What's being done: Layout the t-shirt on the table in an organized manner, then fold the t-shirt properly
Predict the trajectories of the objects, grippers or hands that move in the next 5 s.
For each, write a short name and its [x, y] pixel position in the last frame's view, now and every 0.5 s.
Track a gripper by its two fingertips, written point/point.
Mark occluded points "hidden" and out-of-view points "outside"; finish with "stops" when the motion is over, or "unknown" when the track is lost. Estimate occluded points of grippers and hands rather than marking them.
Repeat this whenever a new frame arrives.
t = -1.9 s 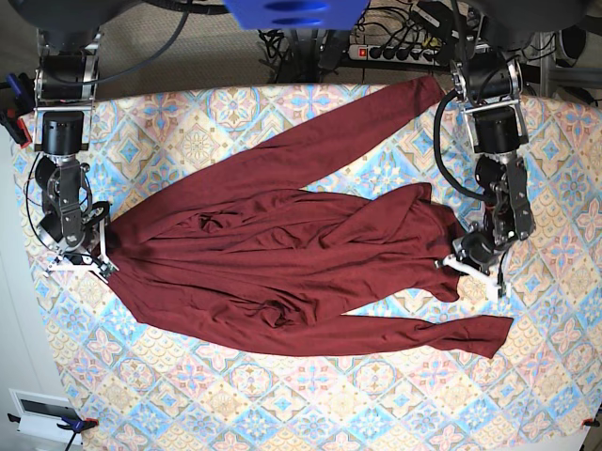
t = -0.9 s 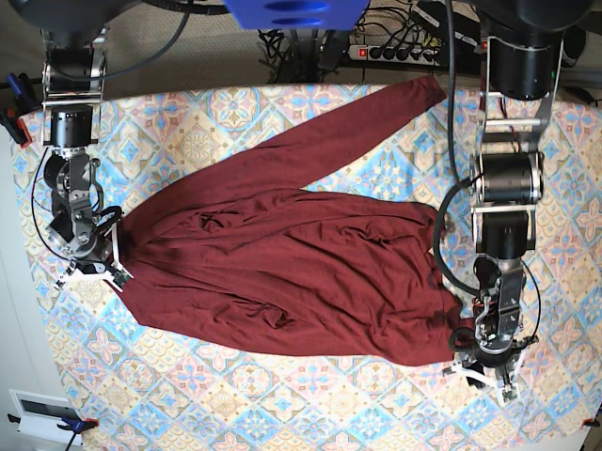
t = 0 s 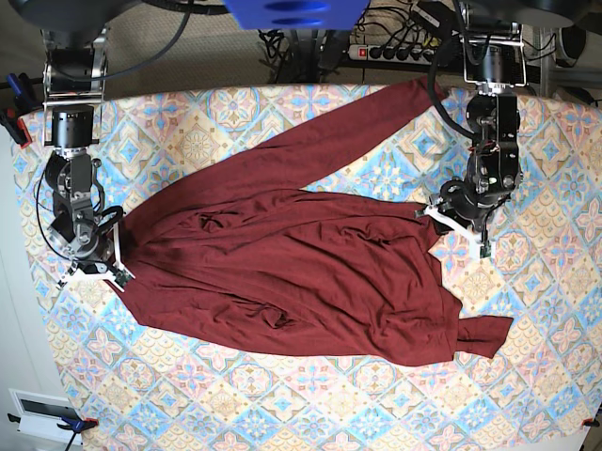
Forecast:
dark red long-sleeve t-shirt: [300, 246] [300, 246] [300, 246] [305, 241] [310, 236] [314, 234] [308, 232] [304, 230] [298, 234] stops
robot's left gripper: [453, 232]/[436, 235] [449, 227]/[432, 228] [425, 216]/[423, 216] [447, 172]/[446, 171] [436, 135]/[435, 135] [433, 114]/[432, 113] [456, 123]/[455, 122] [475, 131]/[474, 130] [519, 161]/[498, 155] [537, 265]/[519, 273] [465, 304]/[446, 311]
robot's right gripper: [96, 261]/[96, 261] [95, 260]/[95, 261] [93, 258]/[92, 259] [93, 259]/[93, 260] [93, 259]/[93, 260] [87, 251]/[86, 251] [65, 231]/[65, 232] [52, 233]/[52, 233] [52, 228]/[52, 229] [53, 230]/[53, 231] [99, 259]/[98, 260]

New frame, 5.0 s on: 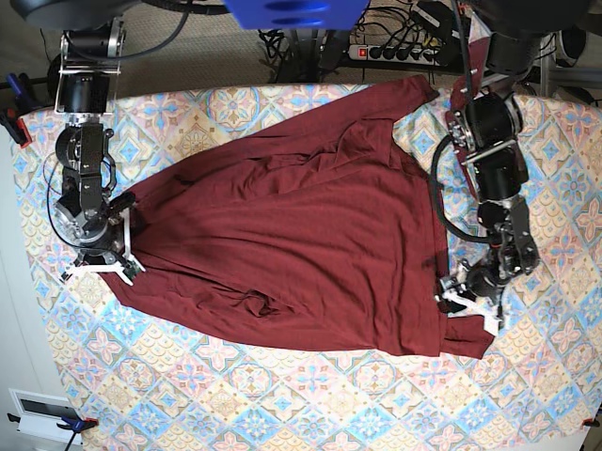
dark red long-sleeve t-shirt: [301, 234] [299, 234] [297, 234] [293, 233] [293, 233] [294, 233] [295, 233] [295, 234] [294, 233] [297, 234] [318, 237]
robot's left gripper: [465, 304]/[446, 311] [451, 299]/[431, 305] [451, 290]/[432, 297] [452, 285]/[433, 291] [458, 274]/[439, 280] [462, 264]/[442, 269] [462, 264]/[442, 269] [461, 264]/[441, 269] [418, 271]/[397, 272] [428, 270]/[426, 271] [526, 301]/[524, 302]
robot's right gripper: [99, 259]/[98, 260] [83, 255]/[73, 268] [106, 274]/[96, 283] [127, 305]/[116, 311] [137, 289]/[115, 300] [141, 271]/[119, 281] [141, 269]/[140, 270] [138, 286]/[138, 286] [120, 316]/[120, 316] [104, 325]/[104, 325] [110, 276]/[110, 276]

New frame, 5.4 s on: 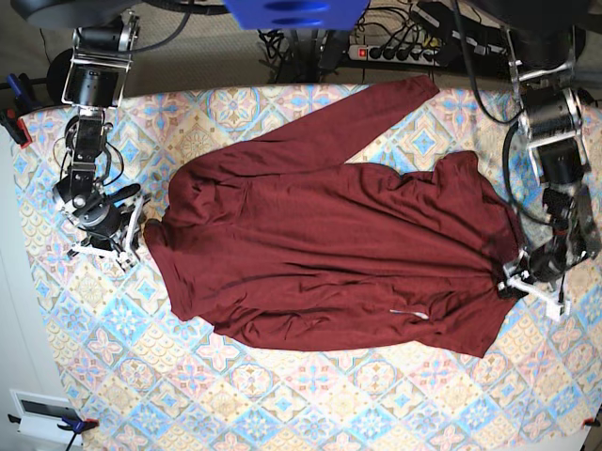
dark red long-sleeve t-shirt: [335, 240] [338, 240] [339, 240] [342, 238] [349, 232] [349, 232] [348, 232] [348, 232] [343, 232] [327, 233] [313, 235]
robot's left gripper: [519, 288]/[502, 296] [514, 218]/[501, 225] [480, 180]/[465, 184] [499, 173]/[498, 173] [537, 180]/[536, 180] [536, 164]/[521, 167] [533, 161]/[518, 164] [532, 161]/[517, 165] [532, 161]/[517, 165] [524, 163]/[509, 167] [509, 170]/[493, 174]
robot's right gripper: [128, 246]/[123, 249] [153, 240]/[136, 251] [158, 238]/[141, 249] [157, 243]/[140, 254] [176, 225]/[160, 237] [151, 212]/[134, 222] [138, 232]/[121, 240] [155, 231]/[139, 236] [153, 229]/[151, 230] [121, 223]/[119, 223] [85, 242]/[83, 242]

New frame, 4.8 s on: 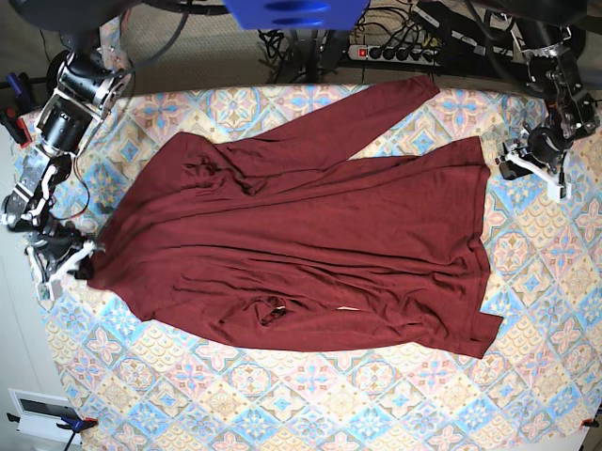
robot's left gripper: [513, 170]/[498, 173] [494, 144]/[477, 144] [464, 155]/[453, 155] [495, 147]/[495, 147] [493, 129]/[492, 129] [498, 114]/[497, 114] [515, 140]/[496, 137] [492, 189]/[473, 190] [484, 193]/[466, 195] [483, 190]/[465, 193] [462, 195]/[461, 195]
robot's right gripper: [89, 263]/[87, 263] [84, 251]/[82, 251] stops

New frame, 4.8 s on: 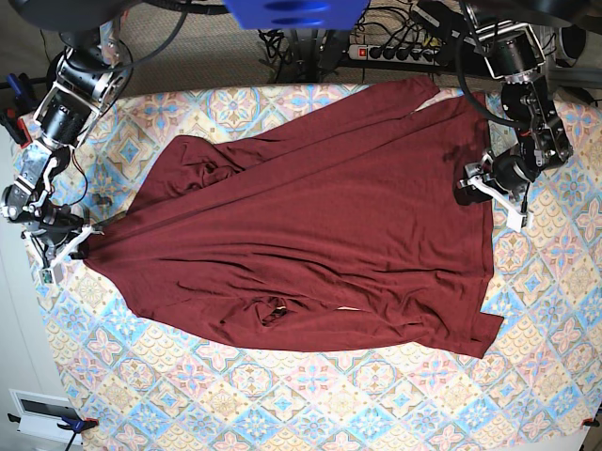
robot's left gripper: [474, 195]/[457, 199] [479, 191]/[478, 192] [502, 190]/[501, 190] [512, 189]/[512, 189] [526, 170]/[512, 174] [517, 158]/[502, 162] [497, 158]/[482, 162] [494, 178]/[477, 180] [466, 194]/[452, 198] [477, 208]/[476, 208] [503, 202]/[503, 202]

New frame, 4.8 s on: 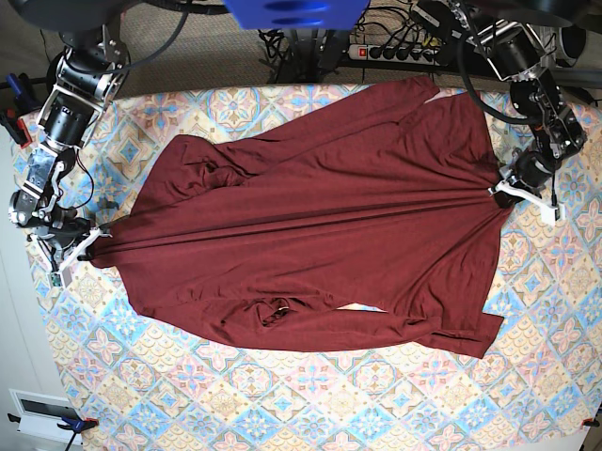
dark red long-sleeve t-shirt: [324, 225] [329, 224] [333, 224] [334, 224] [334, 224] [331, 227] [327, 231] [328, 234] [331, 234] [331, 234] [335, 231]
robot's left gripper: [501, 207]/[500, 208] [502, 202]/[501, 202] [509, 199]/[507, 200] [519, 190]/[501, 202] [508, 164]/[488, 173] [476, 176]/[455, 183] [457, 247]/[456, 248] [490, 251]/[487, 253] [511, 211]/[494, 220] [511, 179]/[494, 188] [483, 184]/[481, 184]
robot's right gripper: [90, 250]/[88, 250] [114, 250]/[107, 252] stops

